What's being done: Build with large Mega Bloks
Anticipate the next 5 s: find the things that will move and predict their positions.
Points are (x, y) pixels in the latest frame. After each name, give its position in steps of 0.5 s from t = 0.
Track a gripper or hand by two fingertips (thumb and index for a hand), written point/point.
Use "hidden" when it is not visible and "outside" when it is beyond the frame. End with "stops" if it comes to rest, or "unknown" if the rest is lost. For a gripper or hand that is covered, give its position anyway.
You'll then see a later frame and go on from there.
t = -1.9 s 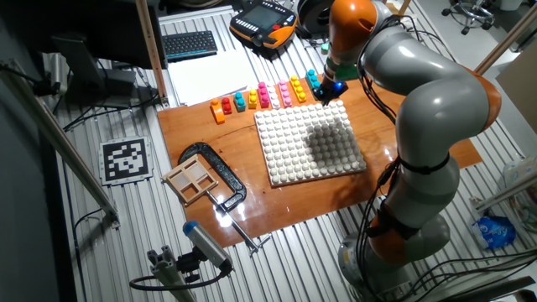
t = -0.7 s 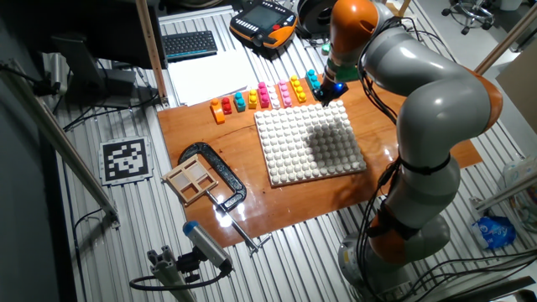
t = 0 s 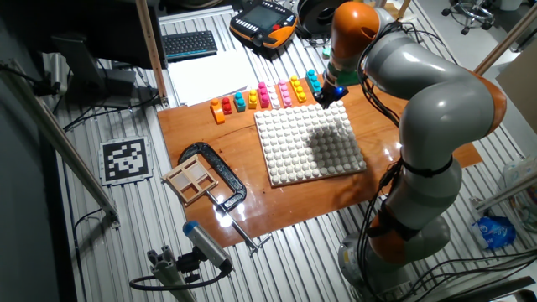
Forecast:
human hand: outside outside outside outside outside outside (184, 10)/(179, 17) (188, 13)/(183, 18) (193, 16)/(189, 20) stops

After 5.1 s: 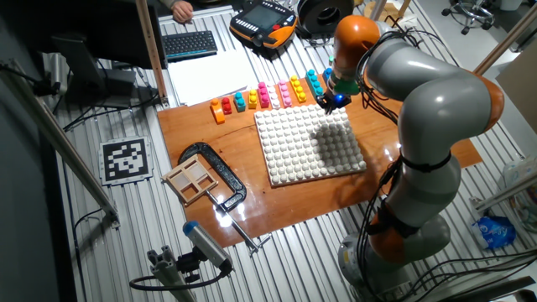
gripper: (326, 113)/(329, 113) (327, 113)/(329, 113) (325, 109)/(330, 109) (325, 101)/(332, 100) (327, 95)/(334, 94) (327, 93)/(334, 93) (327, 93)/(334, 93) (329, 88)/(336, 87) (331, 81)/(338, 80) (331, 77)/(337, 76) (328, 77)/(338, 75)

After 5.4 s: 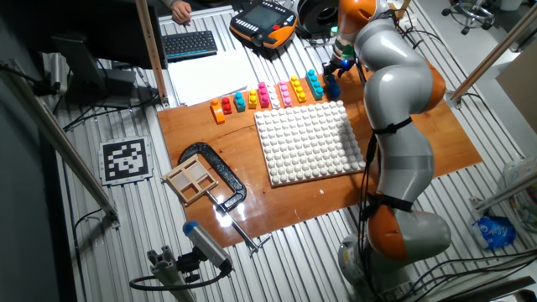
long blue block: (331, 84) (332, 84) (332, 84) (334, 85) (336, 87) (338, 89) (339, 92) (339, 92) (339, 98) (340, 103) (339, 109)
gripper: (327, 79)/(337, 77) (327, 81)/(337, 79) (330, 81)/(334, 80) (331, 79)/(336, 78) (334, 81)/(339, 80) (337, 87)/(342, 86) (337, 90)/(343, 89) (337, 90)/(342, 89) (337, 92)/(343, 91) (338, 100)/(344, 99) (338, 105)/(343, 105)

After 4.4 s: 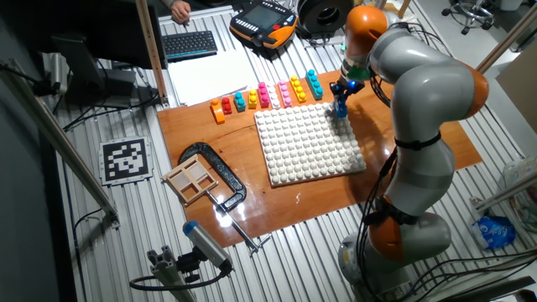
long blue block: (340, 102) (339, 108) (339, 110) (338, 112) (338, 114) (339, 116) (340, 118) stops
gripper: (338, 98)/(344, 98) (338, 104)/(343, 104) (338, 108)/(343, 107) (337, 109)/(343, 109) (337, 109)/(343, 109) (338, 114)/(343, 113) (338, 115)/(344, 115) (338, 116)/(343, 115) stops

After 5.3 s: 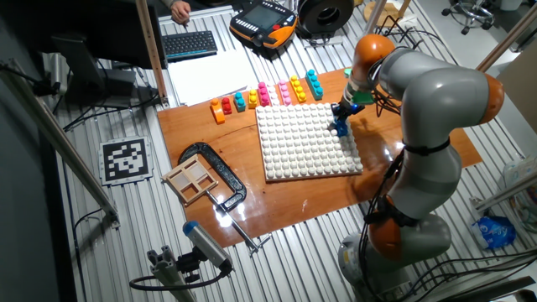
gripper: (336, 119)/(341, 119) (336, 119)/(341, 118) (334, 118)/(344, 118) (335, 112)/(347, 111) (331, 104)/(343, 104) (327, 99)/(336, 98) (329, 99)/(336, 99) (329, 99)/(336, 99) (330, 98)/(332, 98) (323, 89)/(330, 89) (320, 86)/(326, 86)

